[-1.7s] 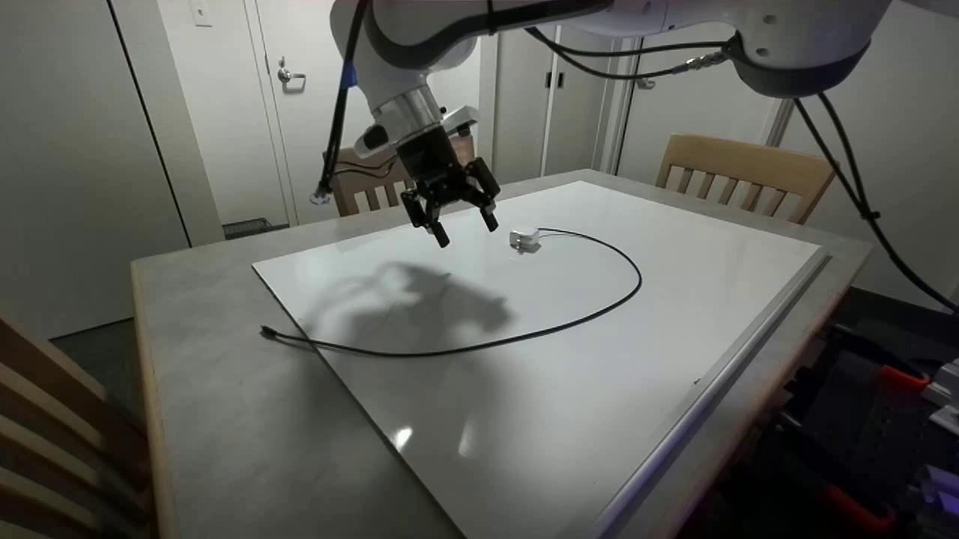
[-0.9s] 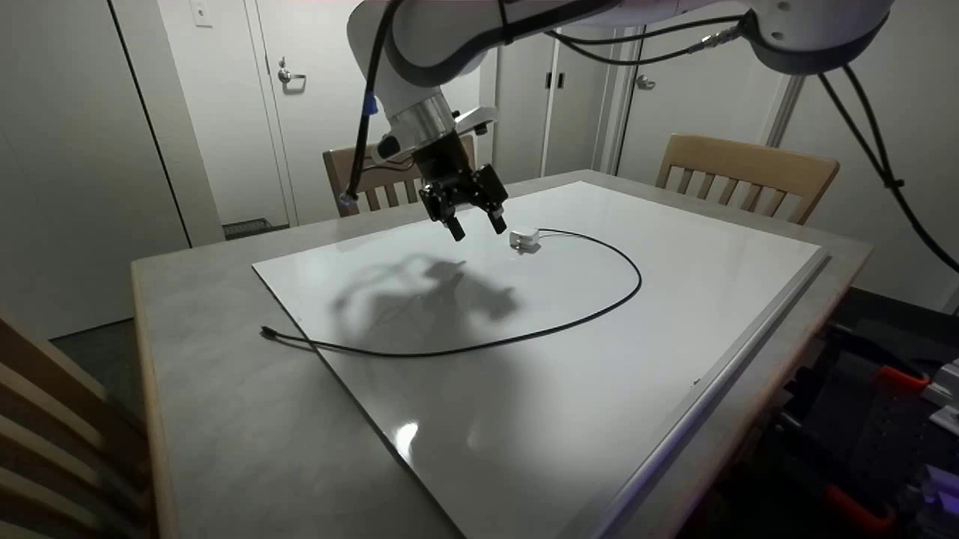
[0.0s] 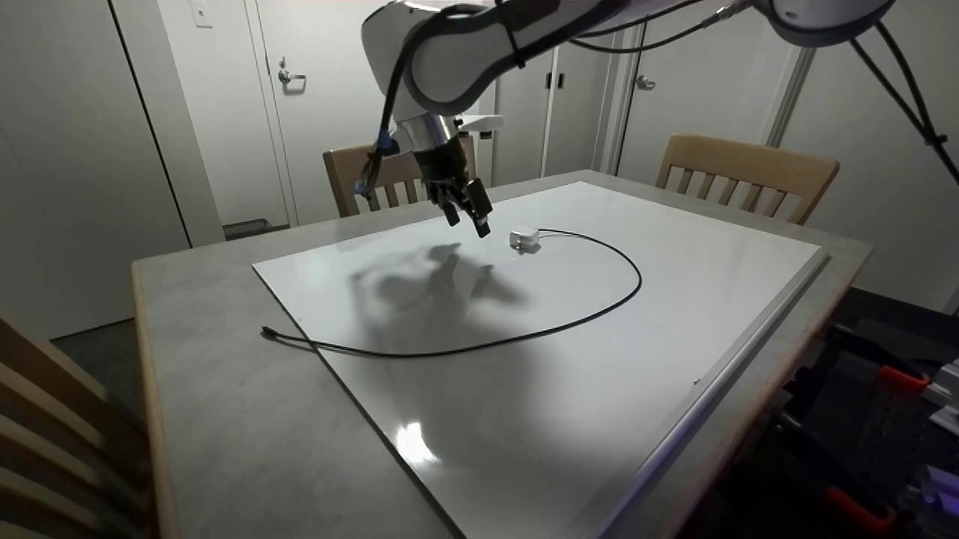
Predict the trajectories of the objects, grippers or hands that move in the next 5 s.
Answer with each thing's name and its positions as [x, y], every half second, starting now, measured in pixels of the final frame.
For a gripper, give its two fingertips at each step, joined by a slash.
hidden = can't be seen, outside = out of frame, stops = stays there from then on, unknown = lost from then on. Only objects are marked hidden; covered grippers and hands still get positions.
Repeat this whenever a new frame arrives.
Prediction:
gripper: [455, 225]/[483, 235] [457, 218]/[479, 236] [448, 221]/[470, 240] [436, 219]/[461, 236] [435, 223]/[462, 238] [436, 232]/[462, 246] [451, 230]/[475, 244] [448, 231]/[473, 246] [464, 227]/[489, 237] [487, 217]/[517, 227] [493, 215]/[524, 229]

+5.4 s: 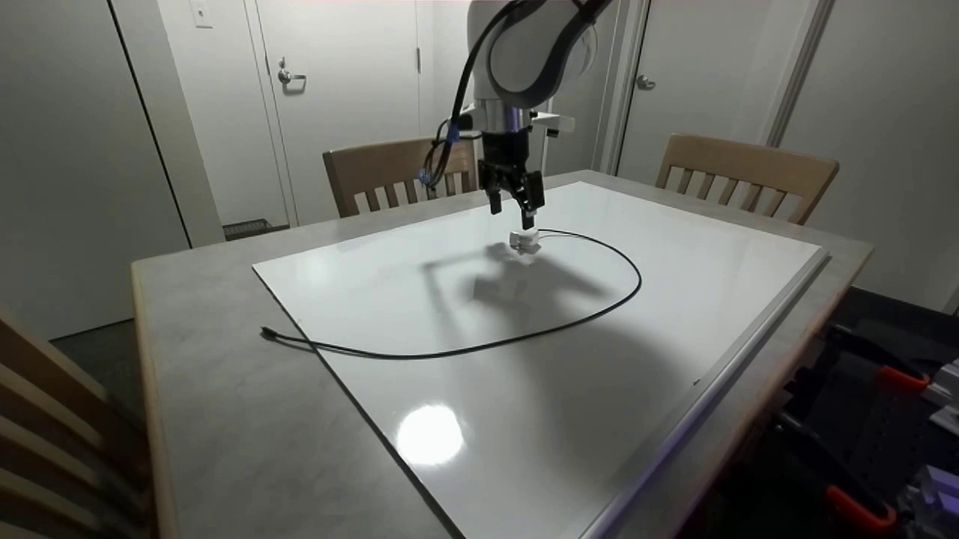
gripper: [497, 213]/[527, 227] [504, 212]/[537, 225] [510, 226]/[546, 238] [518, 228]/[556, 239] [524, 222]/[561, 235] [514, 213]/[548, 232] [517, 223]/[550, 242] [507, 218]/[541, 238] [506, 227]/[541, 246] [520, 225]/[559, 241] [516, 221]/[556, 236]

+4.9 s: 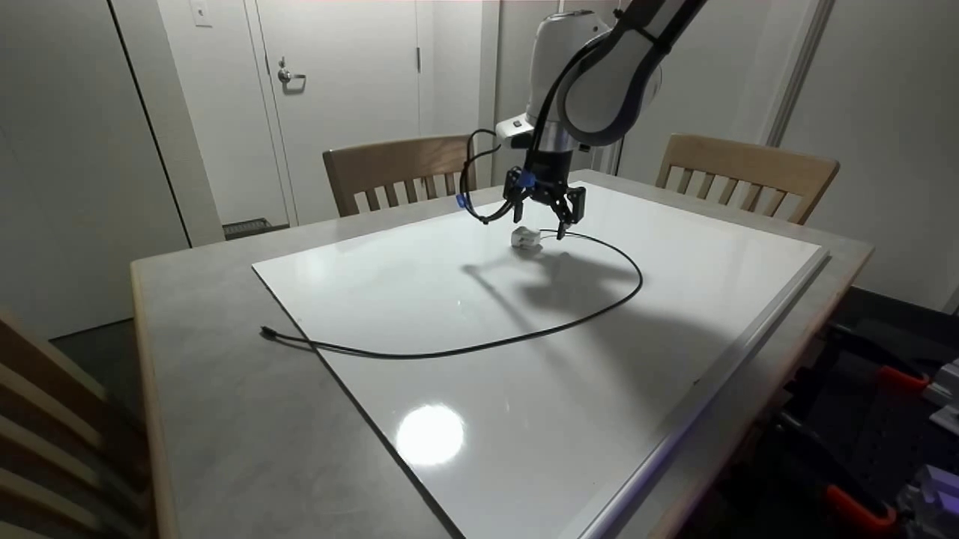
white power adapter: [526, 238] [526, 238] [526, 238] [529, 235] [544, 230] [550, 229] [551, 228] [566, 226] [584, 224] [593, 222] [610, 220]
gripper: [518, 222]/[558, 237] [510, 222]/[550, 238] [509, 228]/[546, 245] [518, 232]/[539, 243] [538, 224]/[553, 238] [546, 223]/[557, 237] [546, 223]/[557, 237] [560, 220]/[569, 235] [587, 217]/[593, 231] [587, 217]/[592, 231] [605, 215]/[605, 228]

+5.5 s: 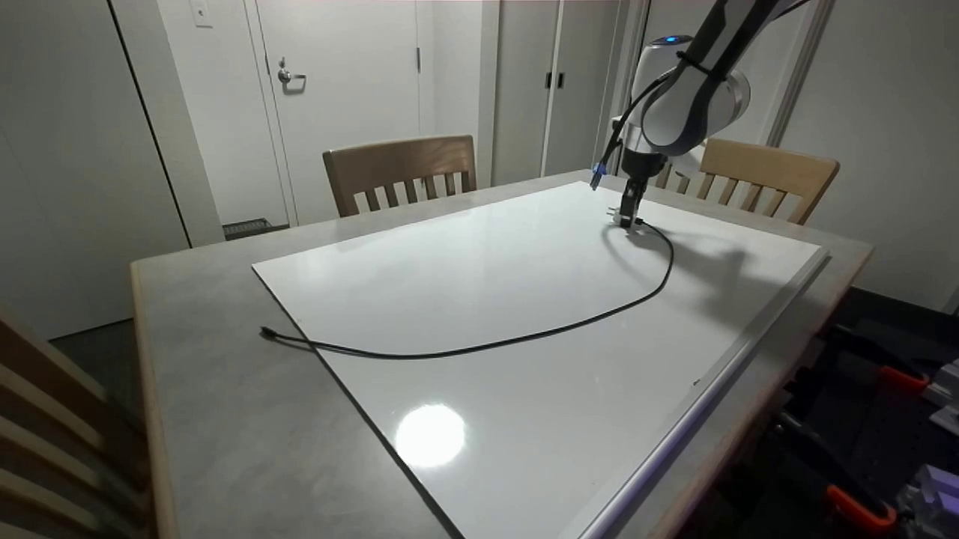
white power adapter: [625, 219] [627, 218] [632, 216] [635, 213] [638, 212] [637, 211] [639, 211] [648, 214] [662, 216] [672, 217] [677, 218]
gripper: [631, 213]/[626, 225] [636, 213]/[628, 224] [640, 213]/[629, 223] [643, 213]/[627, 219] [648, 216]/[628, 216] [647, 216]/[627, 216] [647, 218]/[626, 217] [660, 220]/[638, 215] [675, 221]/[653, 216] [686, 223]/[663, 218] [695, 228]/[665, 222]

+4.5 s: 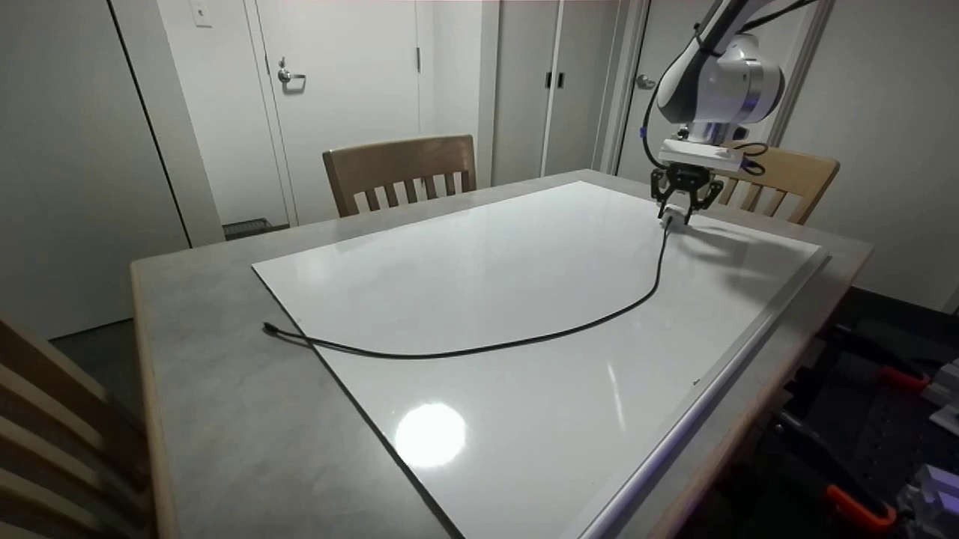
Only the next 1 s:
gripper: [686, 223]/[663, 218] [696, 228]/[664, 222] [711, 229]/[669, 221]

